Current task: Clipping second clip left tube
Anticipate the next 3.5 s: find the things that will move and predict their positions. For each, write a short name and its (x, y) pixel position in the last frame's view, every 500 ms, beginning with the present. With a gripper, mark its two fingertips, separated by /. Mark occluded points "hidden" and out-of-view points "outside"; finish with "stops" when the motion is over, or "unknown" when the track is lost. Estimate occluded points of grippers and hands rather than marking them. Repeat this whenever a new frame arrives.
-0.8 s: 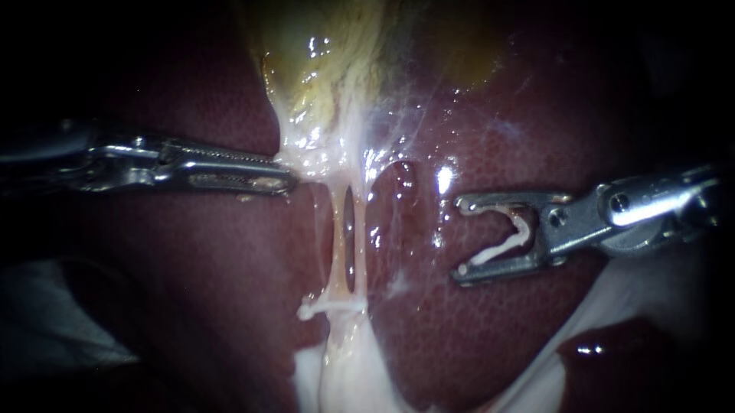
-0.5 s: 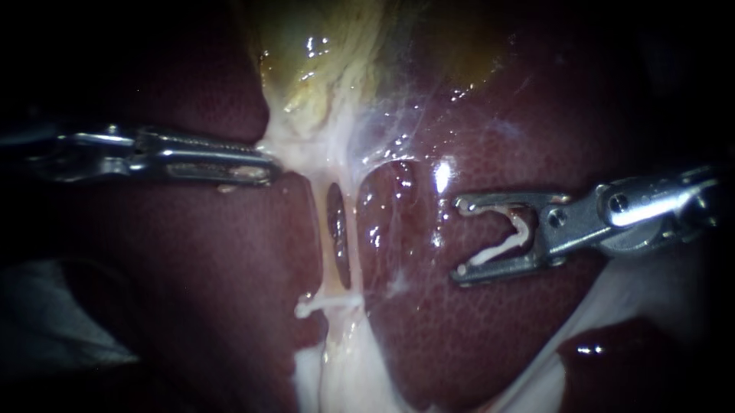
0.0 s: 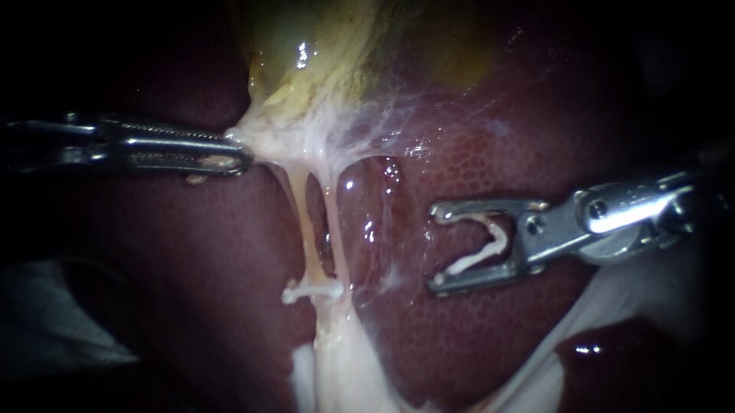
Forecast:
white surgical clip: (475, 243) (399, 268) (367, 265) (335, 267) (309, 281) (302, 298) (299, 292) (296, 288)
right gripper: (432, 211)/(431, 286) (355, 241)/(354, 311) (332, 243)/(327, 305) (300, 249)/(298, 307) (262, 265)/(270, 322) (252, 288)/(264, 336) (250, 289)/(256, 318) (248, 290)/(252, 307)

